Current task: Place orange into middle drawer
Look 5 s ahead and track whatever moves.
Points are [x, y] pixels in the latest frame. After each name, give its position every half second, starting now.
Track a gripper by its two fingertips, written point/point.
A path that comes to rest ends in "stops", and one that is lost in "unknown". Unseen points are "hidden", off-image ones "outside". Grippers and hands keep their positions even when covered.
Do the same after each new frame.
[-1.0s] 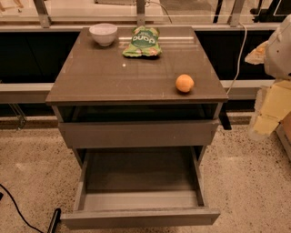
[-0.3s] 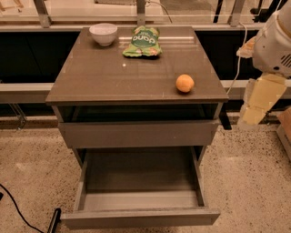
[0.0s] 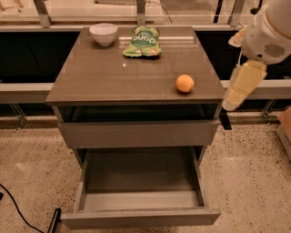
orange: [185, 83] [185, 83] [185, 83] [185, 83] [187, 80] [191, 75] [195, 70] [211, 62] [221, 77] [201, 97] [179, 127]
robot gripper with yellow fingers: [227, 107]/[230, 42] [208, 93]/[225, 44] [191, 87]/[214, 47] [181, 91]/[201, 53] [179, 88]/[195, 57] [181, 82]/[193, 60] [184, 76]/[190, 63] [199, 70]/[204, 53] [209, 84]/[214, 67] [190, 103]/[195, 87] [169, 132]/[173, 117]

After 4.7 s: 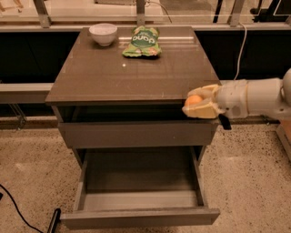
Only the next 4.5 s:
orange: [194, 104] [171, 138] [160, 154] [155, 161] [151, 168] [158, 170] [165, 172] [166, 173] [166, 175] [166, 176]
robot gripper with yellow fingers: [184, 110]/[188, 94] [162, 144]/[166, 128] [151, 160]/[155, 144] [147, 167]/[151, 151] [142, 174]/[146, 159] [150, 175]/[154, 161] [158, 176]/[161, 162] [159, 178]/[162, 165] [160, 180]/[162, 167] [160, 182]/[162, 168]

